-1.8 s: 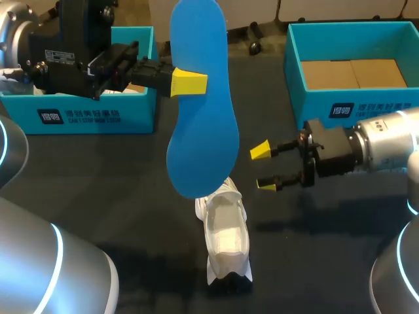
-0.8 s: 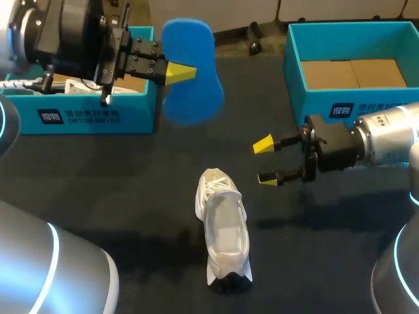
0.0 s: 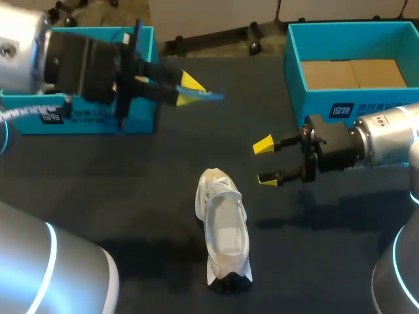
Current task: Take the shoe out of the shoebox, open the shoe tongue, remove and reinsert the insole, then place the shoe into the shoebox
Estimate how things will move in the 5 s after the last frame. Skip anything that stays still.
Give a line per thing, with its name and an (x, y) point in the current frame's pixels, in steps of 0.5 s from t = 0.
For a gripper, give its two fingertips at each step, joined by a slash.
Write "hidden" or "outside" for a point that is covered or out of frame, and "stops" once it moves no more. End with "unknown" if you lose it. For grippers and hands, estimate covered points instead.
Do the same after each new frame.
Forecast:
black and blue insole: (185, 94) (200, 114) (196, 131) (198, 127) (200, 126) (200, 135) (203, 138) (207, 140) (210, 140) (212, 140) (214, 139)
robot's left gripper: (203, 94)/(202, 97) (212, 122)/(211, 124) (200, 142)/(199, 144) (199, 139)/(199, 141) (201, 137)/(201, 138) (201, 148)/(201, 149) (205, 153)/(205, 154) (209, 153)/(208, 154) (215, 152)/(215, 152) (220, 151)/(220, 152) (220, 152)/(220, 153)
robot's right gripper: (254, 152)/(258, 178) (254, 152)/(258, 178) (254, 152)/(258, 178) (254, 152)/(258, 178) (254, 152)/(258, 178) (254, 151)/(258, 177) (246, 128)/(251, 153) (235, 118)/(240, 144) (221, 120)/(226, 138) (217, 124)/(219, 135) (216, 123)/(218, 132)

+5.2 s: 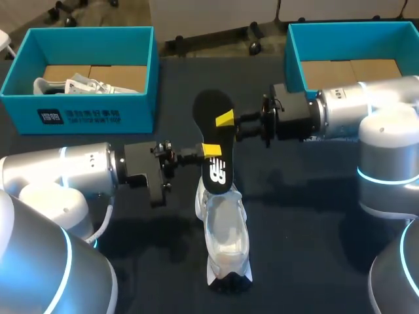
black and blue insole: (215, 139) (215, 139) (215, 138) (217, 140) (221, 146) (225, 151) stops
robot's left gripper: (220, 152)/(220, 153) (219, 152)/(219, 153) (219, 152)/(219, 153) (207, 143)/(205, 156) (173, 134)/(159, 152) (158, 110)/(139, 127) (157, 69)/(127, 86) (194, 50)/(158, 63) (230, 54)/(189, 63) (247, 66)/(204, 68) (232, 77)/(190, 82)
robot's right gripper: (216, 125)/(217, 131) (216, 125)/(217, 131) (217, 128)/(218, 130) (220, 131)/(220, 133) (227, 142)/(227, 143) stops

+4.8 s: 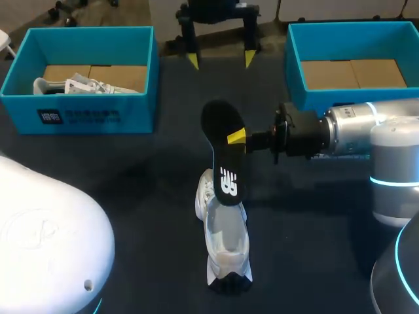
robot's left gripper: (243, 65)/(200, 67) (214, 84)/(174, 94) (193, 90)/(165, 108) (180, 100)/(167, 125) (172, 109)/(172, 138) (180, 117)/(183, 146) (202, 122)/(205, 151) (214, 119)/(215, 143) (219, 126)/(219, 137) (222, 131)/(222, 139) (225, 134)/(225, 136)

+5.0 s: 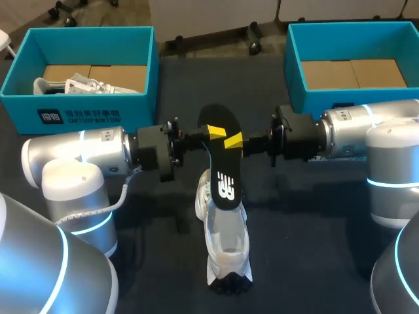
black and blue insole: (223, 155) (219, 162) (198, 179) (192, 190) (186, 199) (181, 202) (176, 205) (179, 211) (190, 222) (194, 226) (197, 233)
robot's left gripper: (225, 134)/(225, 136) (221, 140)/(221, 142) (203, 157)/(203, 159) (191, 163)/(191, 165) (198, 180)/(198, 182) (198, 182)/(197, 185) (197, 198)/(197, 201) (199, 203)/(199, 206) (213, 217)/(213, 220) (215, 226)/(215, 229) (214, 232)/(214, 235)
robot's right gripper: (224, 146)/(225, 147) (231, 144)/(232, 156) (258, 137)/(262, 155) (272, 134)/(276, 153) (279, 147)/(286, 153) (284, 160)/(289, 150) (284, 198)/(286, 174) (284, 210)/(288, 183) (278, 234)/(280, 202) (272, 252)/(272, 218) (266, 258)/(263, 223)

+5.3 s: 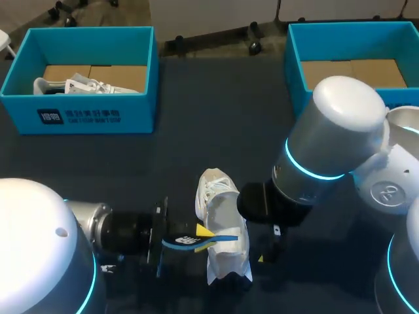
black and blue insole: (198, 241) (203, 245) (210, 244) (217, 242) (215, 242) (218, 241) (221, 240) (225, 240) (229, 240) (231, 239) (228, 244)
robot's left gripper: (216, 239)/(216, 242) (218, 243)/(217, 246) (229, 245)/(229, 248) (231, 241)/(231, 244) (228, 242)/(228, 245) (227, 241)/(227, 244) (229, 237)/(230, 240) (231, 239)/(231, 242) (232, 234)/(232, 237) (233, 230)/(233, 238) (232, 229)/(232, 243)

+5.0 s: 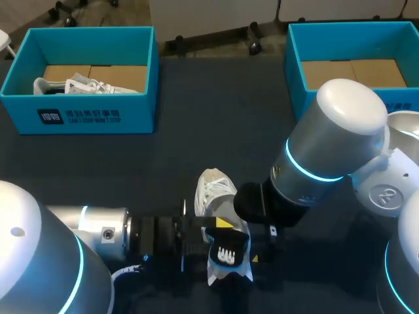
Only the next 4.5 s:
black and blue insole: (228, 244) (229, 240) (228, 233) (230, 227) (229, 228) (228, 226) (231, 224) (232, 222) (228, 222) (228, 221)
robot's left gripper: (232, 229)/(232, 243) (233, 239)/(233, 242) (232, 235)/(232, 238) (234, 231)/(234, 234) (232, 230)/(231, 239) (230, 240)/(230, 243) (231, 234)/(231, 236) (233, 225)/(233, 237) (230, 240)/(230, 242) (228, 234)/(228, 236)

